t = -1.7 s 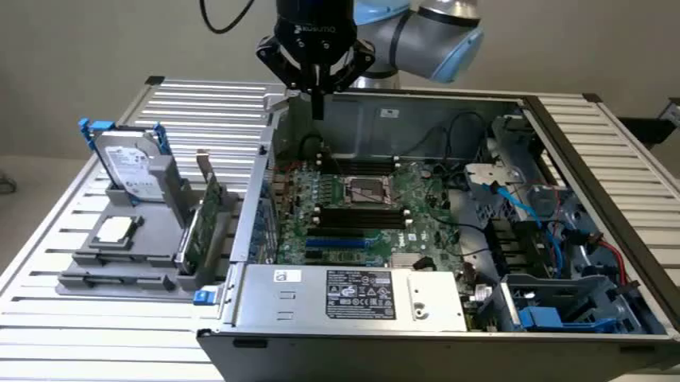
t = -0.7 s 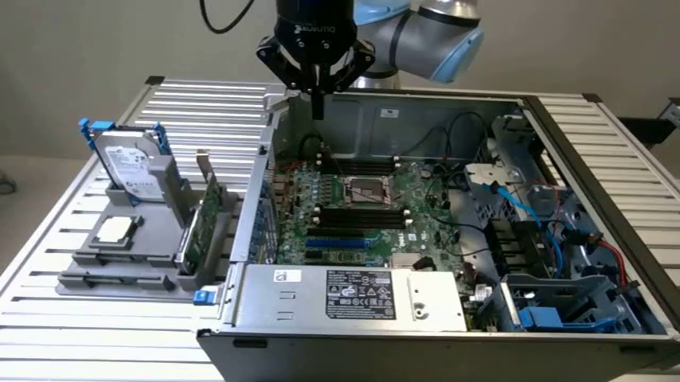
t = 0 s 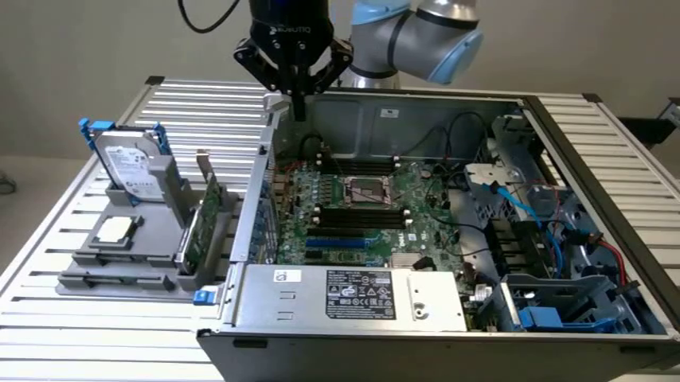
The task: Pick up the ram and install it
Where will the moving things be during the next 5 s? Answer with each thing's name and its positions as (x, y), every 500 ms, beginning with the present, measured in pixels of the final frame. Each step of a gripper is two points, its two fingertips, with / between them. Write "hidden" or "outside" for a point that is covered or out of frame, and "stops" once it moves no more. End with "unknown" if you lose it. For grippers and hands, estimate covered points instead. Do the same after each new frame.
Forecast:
gripper: (301, 116)/(300, 115) (282, 119)/(282, 119) (264, 121)/(263, 121) (245, 124)/(245, 124) (228, 126)/(228, 126) (219, 129)/(218, 129) (213, 131)/(213, 131) (195, 135)/(195, 135) (176, 139)/(176, 139) (157, 143)/(157, 143) (139, 149)/(139, 149)

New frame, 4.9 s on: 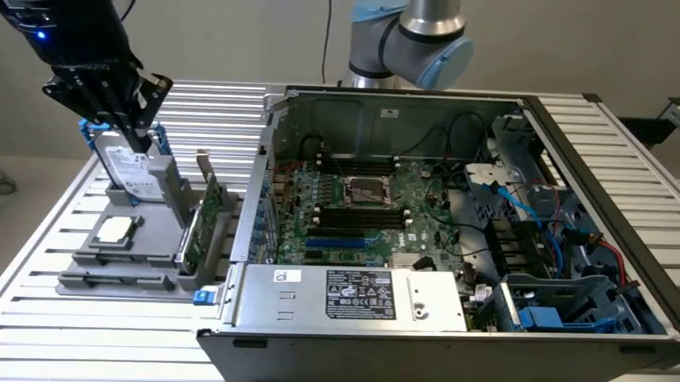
gripper: (142, 147)/(142, 147) (128, 155)/(127, 155) (118, 163)/(117, 163) (109, 175)/(109, 174) (102, 188)/(101, 188) (96, 201)/(96, 201) (92, 212)/(92, 212) (89, 220)/(88, 220) (86, 227)/(85, 227) (84, 233)/(83, 233) (82, 234)/(81, 234)

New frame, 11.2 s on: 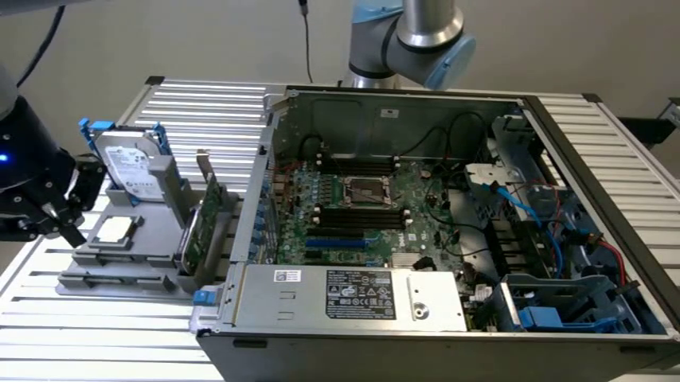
gripper: (76, 241)/(75, 241) (75, 242)/(75, 242) (75, 243)/(75, 243) (76, 243)/(75, 244) (76, 244)/(76, 244) (77, 245)/(76, 246) (77, 246)/(77, 247) (80, 248)/(80, 248) (89, 245)/(88, 246) (93, 244)/(93, 244) (94, 245)/(94, 246)

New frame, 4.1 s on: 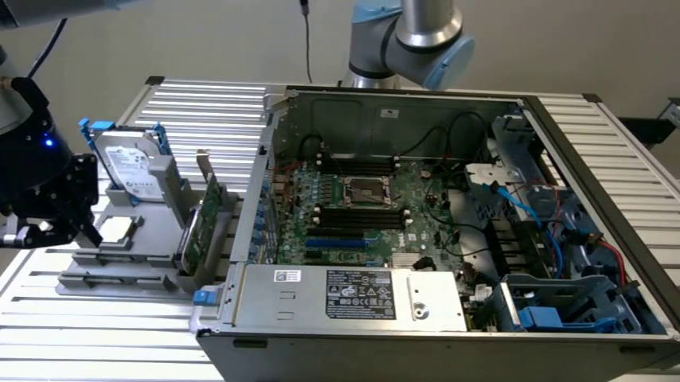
gripper: (90, 244)/(90, 245) (94, 245)/(93, 245) (94, 246)/(94, 246) (93, 246)/(93, 246) (95, 242)/(91, 250) (99, 241)/(91, 256) (102, 245)/(94, 260) (105, 249)/(98, 264) (108, 253)/(101, 267) (111, 257)/(104, 271) (114, 261)/(107, 275)

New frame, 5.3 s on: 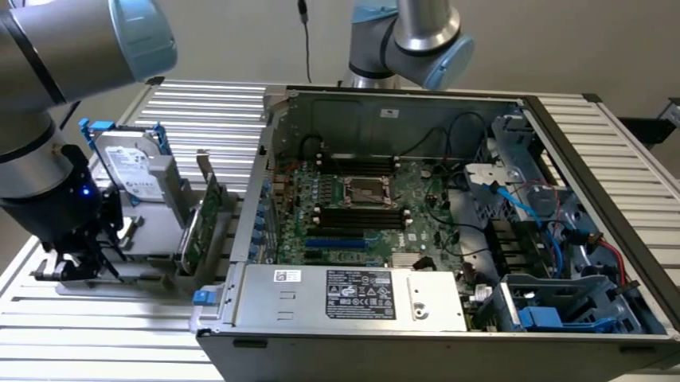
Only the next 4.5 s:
gripper: (116, 263)/(109, 277) (118, 267)/(111, 281) (119, 271)/(113, 285) (122, 272)/(115, 286) (123, 273)/(117, 287) (124, 273)/(118, 287) (124, 273)/(118, 287) (125, 273)/(119, 287) (123, 277)/(121, 283) (122, 279)/(121, 282)

